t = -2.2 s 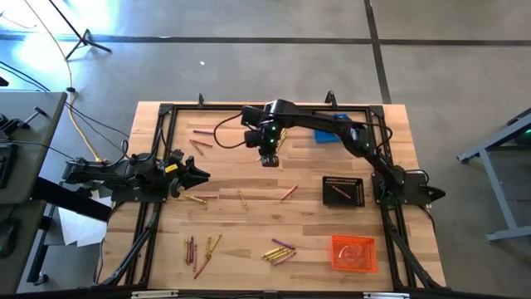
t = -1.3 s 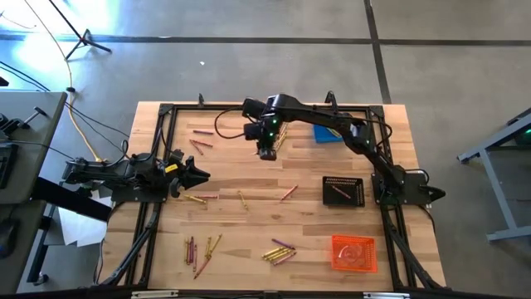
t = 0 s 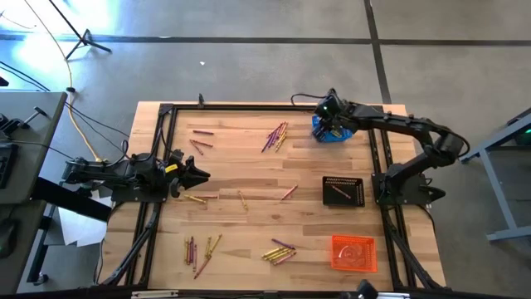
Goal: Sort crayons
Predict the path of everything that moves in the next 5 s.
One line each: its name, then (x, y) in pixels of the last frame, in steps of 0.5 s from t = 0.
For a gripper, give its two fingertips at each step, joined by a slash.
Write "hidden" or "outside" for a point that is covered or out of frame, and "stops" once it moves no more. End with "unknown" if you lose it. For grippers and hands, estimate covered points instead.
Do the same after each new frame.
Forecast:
pink crayon: (289, 193) (289, 193) (289, 193) (289, 193) (289, 193) (289, 193) (289, 193) (289, 193) (289, 194) (293, 191) (304, 183)
robot's right gripper: (322, 122)/(322, 121) (328, 119)/(329, 118) (327, 122)/(331, 119) (312, 150)/(315, 146) (293, 181)/(294, 175) (292, 188)/(290, 182) (292, 196)/(290, 190) (289, 196)/(286, 191) (289, 197)/(289, 196) (289, 192)/(289, 192) (298, 185)/(298, 185)

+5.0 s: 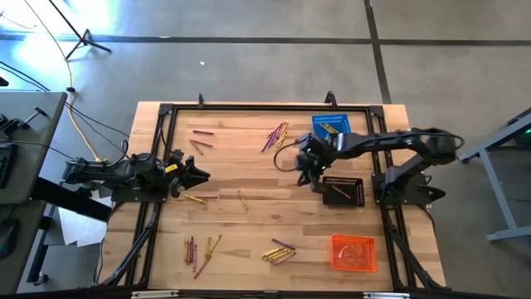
pink crayon: (304, 183) (325, 185) (334, 188) (336, 191) (340, 195) stops
robot's right gripper: (298, 185)/(298, 185) (337, 184)/(337, 184) (346, 192)/(346, 192) (346, 194)/(346, 193) (336, 193)/(337, 189) (288, 186)/(289, 182) (251, 188)/(253, 184) (234, 188)/(237, 185) (240, 201)/(243, 199) (244, 201)/(247, 199) (245, 198)/(245, 198)

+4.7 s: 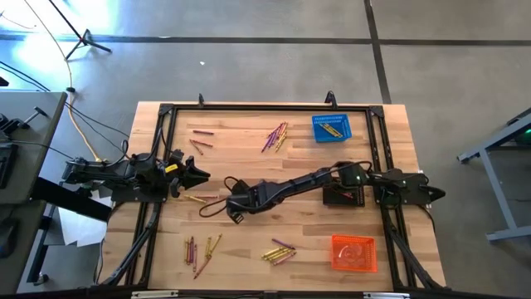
yellow crayon: hidden hidden (297, 143) (319, 130) (327, 130) stops
robot's right gripper: (244, 199)/(245, 198) (250, 193)/(251, 192) (293, 155)/(294, 154) (336, 113)/(337, 113) (333, 124)/(334, 124) (330, 126)/(331, 125) (319, 127)/(323, 124) (293, 190)/(293, 185) (277, 223)/(277, 218) (276, 231)/(277, 226) (278, 241)/(280, 236)

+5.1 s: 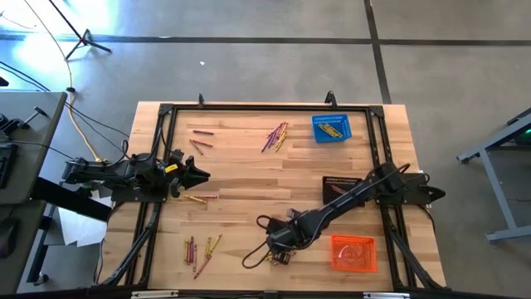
robot's right gripper: (279, 243)/(280, 238) (280, 243)/(281, 238) (281, 240)/(282, 239) (296, 234)/(296, 234) (316, 216)/(316, 216) (333, 199)/(333, 199) (345, 199)/(345, 199) (341, 236)/(341, 236) (346, 247)/(347, 246) (342, 257)/(343, 253) (306, 230)/(307, 225)

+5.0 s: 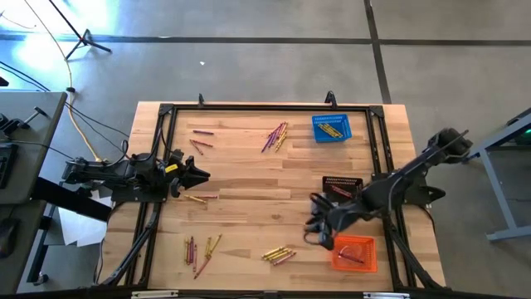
robot's right gripper: (306, 230)/(307, 225) (274, 212)/(274, 207) (267, 189)/(268, 184) (289, 236)/(287, 232) (275, 243)/(273, 238) (271, 253)/(269, 247) (274, 254)/(272, 249) (274, 252)/(273, 248) (273, 246)/(273, 246) (288, 217)/(288, 217) (310, 156)/(310, 155)

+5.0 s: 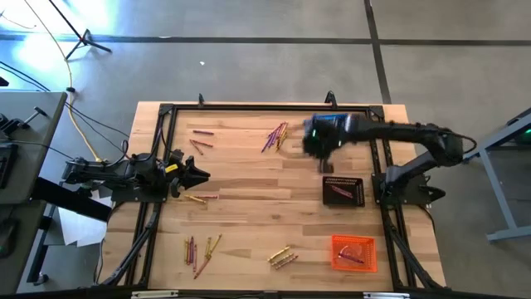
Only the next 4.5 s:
yellow crayon: hidden (328, 115) (330, 124) hidden hidden (334, 135) stops
robot's right gripper: (310, 156)/(310, 155) (330, 115)/(330, 115) (329, 127)/(329, 127) (338, 142)/(340, 140) (329, 139)/(330, 137) (285, 172)/(286, 169) (280, 247)/(278, 244) (274, 258)/(273, 255) (278, 257)/(277, 253) (279, 250)/(277, 247)

